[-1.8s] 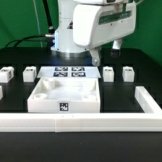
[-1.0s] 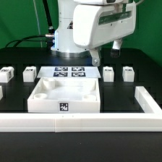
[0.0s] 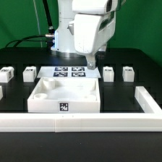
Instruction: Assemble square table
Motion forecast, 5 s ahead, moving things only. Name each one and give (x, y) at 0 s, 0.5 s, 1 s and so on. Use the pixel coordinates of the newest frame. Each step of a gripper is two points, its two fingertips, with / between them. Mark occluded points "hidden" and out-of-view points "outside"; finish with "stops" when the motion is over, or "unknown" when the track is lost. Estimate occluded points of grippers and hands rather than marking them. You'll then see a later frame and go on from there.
white square tabletop: (66, 94) (66, 94) (66, 94) (66, 94) (66, 94) (65, 96) (65, 96) (76, 97) (85, 100) (98, 103) (106, 103)
gripper: (93, 68)/(100, 59) (88, 74)/(89, 66) (83, 76)/(85, 67) (76, 84)/(77, 75) (73, 90)/(75, 80) (74, 85)/(74, 84) (74, 85)/(74, 84) (80, 85)/(80, 84) (90, 89)/(89, 88) (96, 91)/(96, 90) (109, 91)/(108, 91)

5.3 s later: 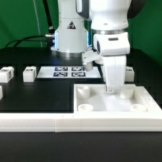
gripper: (110, 91)/(109, 90) (110, 93)/(108, 89) (110, 96)/(107, 86) (116, 75)/(119, 68) (113, 74)/(119, 67) (112, 71)/(131, 67) (116, 68)/(138, 67) (120, 68)/(142, 66) (119, 68)/(140, 66) (118, 67)/(139, 67) (119, 68)/(139, 67)

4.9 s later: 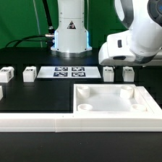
white table leg: (128, 74) (128, 74) (128, 74) (130, 74) (129, 66) (129, 61) (129, 57) (129, 57) (134, 56) (140, 56) (138, 63)
gripper: (118, 67)/(138, 67) (121, 70)/(141, 70) (121, 72)/(139, 72) (126, 72)/(134, 72) (125, 66)/(134, 66) (122, 56)/(132, 55) (122, 58)/(132, 57) (122, 56)/(133, 55) (128, 56)/(139, 54) (133, 55)/(144, 53) (130, 62)/(142, 61)

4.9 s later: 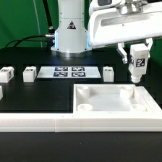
white table leg: (138, 63) (136, 67) (138, 77) (140, 82) (142, 84) (141, 87) (141, 89) (140, 91) stops
gripper: (132, 59)/(144, 58) (129, 66)/(141, 65) (129, 76)/(141, 74) (131, 80)/(144, 78) (133, 83)/(146, 81) (132, 85)/(145, 84) (133, 88)/(145, 86) (131, 91)/(144, 89) (131, 91)/(143, 89) (123, 93)/(150, 89) (123, 83)/(153, 78)

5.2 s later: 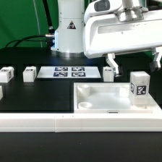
gripper: (122, 76)/(152, 72) (123, 76)/(153, 71) (126, 76)/(155, 70) (124, 77)/(154, 72) (123, 80)/(154, 74) (126, 82)/(153, 78) (132, 81)/(147, 79) (132, 81)/(147, 80) (134, 80)/(146, 81) (139, 79)/(148, 82) (135, 78)/(151, 83)

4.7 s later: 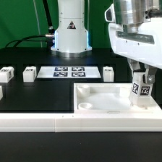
gripper: (139, 79)/(147, 82) (130, 78)/(153, 83) (126, 80)/(157, 82) (124, 81)/(156, 78) (129, 81)/(150, 78) (133, 80)/(147, 79) (134, 79)/(148, 81) (138, 79)/(147, 81) (138, 79)/(147, 82) (123, 81)/(154, 83) (126, 82)/(158, 81)

